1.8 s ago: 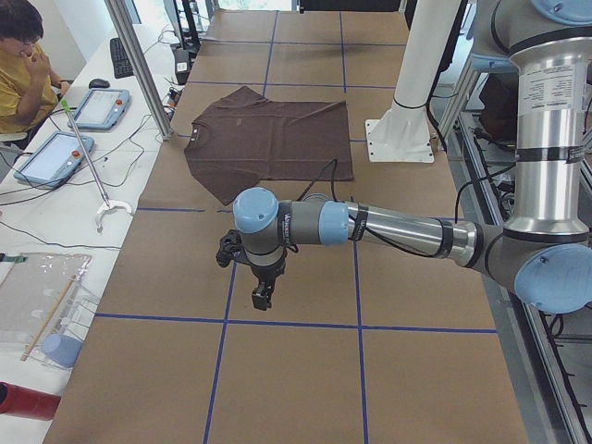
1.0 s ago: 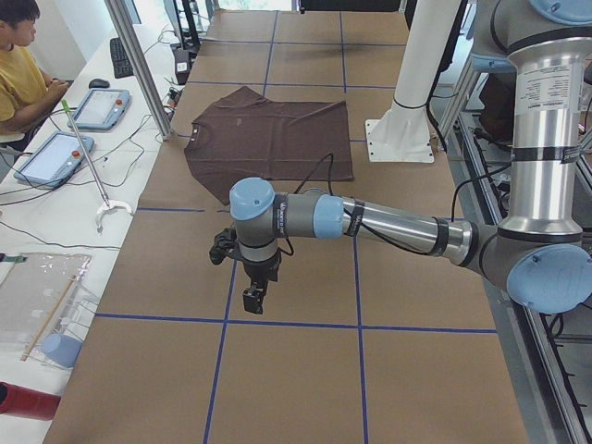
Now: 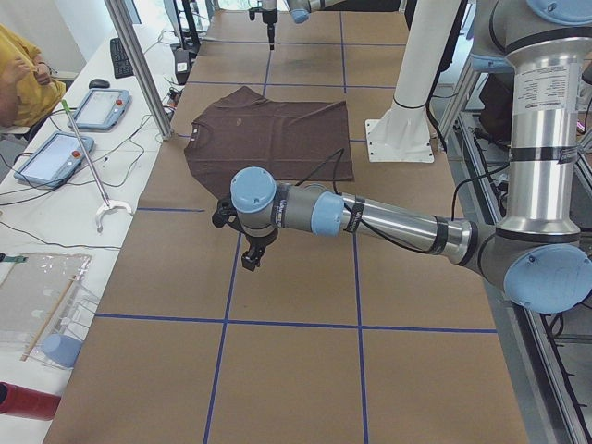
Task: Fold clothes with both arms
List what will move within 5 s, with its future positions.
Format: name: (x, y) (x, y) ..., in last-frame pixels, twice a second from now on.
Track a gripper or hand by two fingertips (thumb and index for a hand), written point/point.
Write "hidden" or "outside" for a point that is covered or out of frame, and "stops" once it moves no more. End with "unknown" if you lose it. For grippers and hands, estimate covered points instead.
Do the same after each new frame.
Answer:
human hand on the right: (39, 68)/(35, 77) (30, 63)/(25, 71) (25, 59)/(19, 67) stops
robot's left gripper: (257, 265)/(273, 236) (258, 274)/(275, 246) (258, 280)/(275, 253) (259, 283)/(275, 255) (259, 283)/(276, 255) (259, 282)/(276, 254) (260, 283)/(277, 255) (261, 283)/(278, 255) (262, 284)/(278, 256) (262, 283)/(278, 255) (257, 278)/(274, 250)
robot's right gripper: (275, 50)/(275, 43) (252, 73)/(255, 66) (245, 85)/(250, 77) (246, 89)/(249, 82) (243, 90)/(246, 84) (244, 90)/(246, 85) (245, 88)/(245, 88) (238, 94)/(239, 93) (234, 105)/(234, 105) (232, 109)/(233, 108) (232, 112)/(234, 110)

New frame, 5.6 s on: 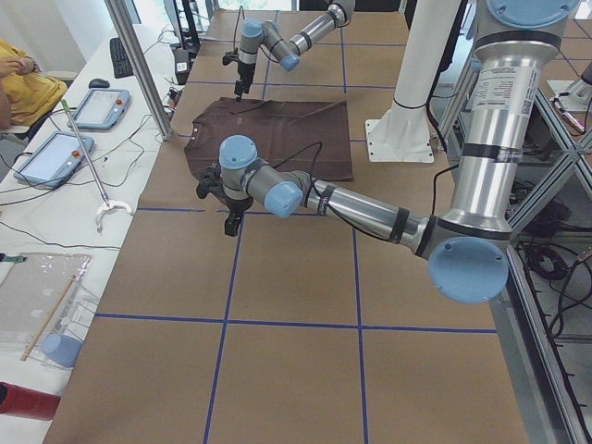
robot's left gripper: (234, 234)/(245, 210) (223, 207)/(229, 187) (214, 204)/(218, 187) (219, 202)/(222, 189) (220, 203)/(222, 192) (221, 204)/(224, 194) (222, 203)/(224, 197) (223, 201)/(223, 200) (222, 189)/(223, 189) (225, 165)/(225, 165) (227, 157)/(227, 157)
robot's right gripper: (239, 103)/(246, 95) (252, 89)/(259, 83) (255, 83)/(262, 78) stops

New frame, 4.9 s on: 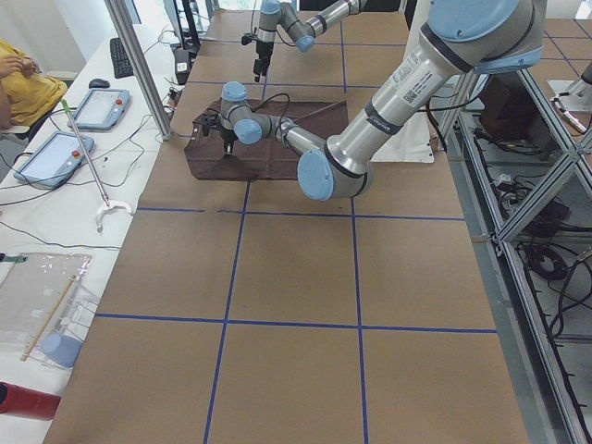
robot's left gripper: (227, 157)/(227, 157) (226, 157)/(226, 157) (224, 158)/(224, 158) (223, 162)/(223, 157) (241, 163)/(242, 151) (266, 165)/(267, 151) (268, 166)/(270, 152) (268, 166)/(269, 152) (268, 168)/(269, 153) (268, 168)/(269, 154) (271, 164)/(272, 149)
robot's right gripper: (258, 83)/(264, 77) (258, 84)/(264, 79) (258, 85)/(264, 79) (258, 85)/(264, 79) (270, 86)/(278, 81) (316, 94)/(325, 88) (337, 101)/(345, 94) (340, 103)/(347, 97) (341, 104)/(347, 99) stops

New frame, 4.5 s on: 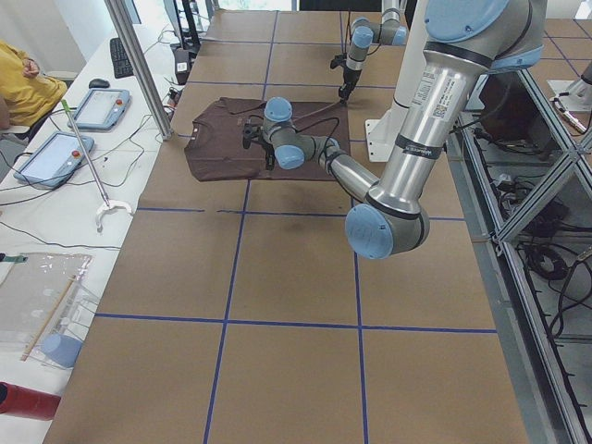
human hand on the right: (30, 62)/(23, 72) (30, 62)/(24, 71) (31, 63)/(31, 72) (31, 64)/(39, 72) (31, 64)/(41, 72) (31, 64)/(39, 72) (31, 63)/(33, 72) (30, 63)/(27, 71) (31, 62)/(25, 70) (29, 58)/(22, 61) (28, 57)/(21, 60)
robot's left gripper: (268, 168)/(269, 154) (272, 164)/(272, 149) (304, 167)/(303, 152) (332, 177)/(329, 163) (348, 178)/(344, 164) (350, 179)/(346, 166) (352, 182)/(348, 171) (351, 180)/(349, 175) (350, 172)/(350, 172) (354, 165)/(354, 164) (355, 159)/(355, 159)
robot's right gripper: (343, 103)/(345, 102) (344, 101)/(344, 101) (344, 100)/(345, 100) (344, 100)/(345, 100) (345, 100)/(345, 100) (345, 100)/(345, 100) (345, 100)/(345, 100) (344, 100)/(345, 100) (344, 99)/(345, 99) (346, 94)/(346, 94) (353, 90)/(353, 90)

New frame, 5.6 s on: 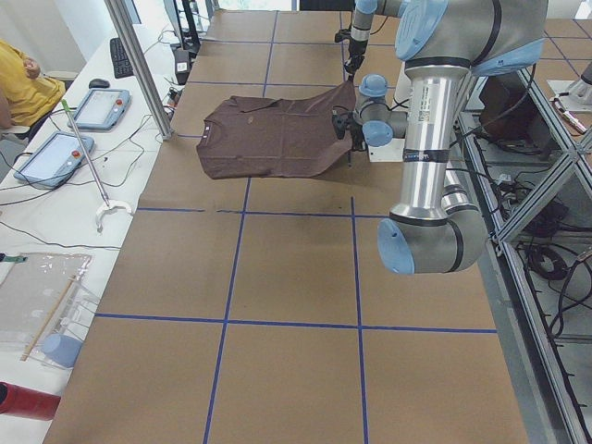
dark brown T-shirt: (277, 135) (258, 138) (252, 138) (247, 138) stops
robot's left gripper: (336, 146)/(336, 146) (282, 153)/(282, 153) (239, 158)/(239, 157) (228, 159)/(228, 159) (224, 162)/(224, 162) stops
robot's right gripper: (338, 77)/(338, 77) (298, 80)/(298, 80) (266, 83)/(267, 83) (249, 88)/(249, 88) (239, 89)/(239, 89) (235, 91)/(235, 91) (238, 94)/(239, 93) (247, 90)/(254, 88) (277, 95)/(284, 92) (280, 98)/(289, 96) (282, 103)/(291, 100)

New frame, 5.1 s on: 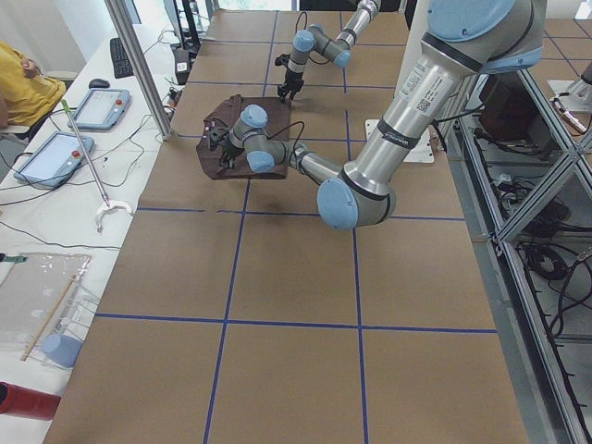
dark brown T-shirt: (245, 138) (247, 138) (249, 139) (274, 134) (303, 128) (330, 122) stops
human hand on the right: (30, 63)/(22, 69) (30, 63)/(22, 69) (30, 63)/(22, 69) (30, 63)/(22, 70) (30, 63)/(23, 70) (30, 63)/(23, 70) (29, 63)/(21, 71) (27, 64)/(18, 71) (27, 65)/(21, 73) (29, 67)/(26, 77) (32, 69)/(31, 81)
robot's left gripper: (221, 166)/(221, 162) (221, 165)/(221, 161) (222, 162)/(222, 159) (227, 156)/(226, 152) (255, 148)/(255, 139) (290, 152)/(286, 136) (313, 163)/(308, 150) (321, 166)/(317, 155) (323, 166)/(319, 157) (321, 162)/(321, 162) (322, 158)/(322, 157)
robot's right gripper: (283, 103)/(291, 100) (286, 103)/(288, 102) (291, 100)/(292, 100) (344, 92)/(344, 92) (383, 92)/(384, 92) (358, 90)/(367, 84) (326, 84)/(338, 77) (321, 86)/(333, 80) stops

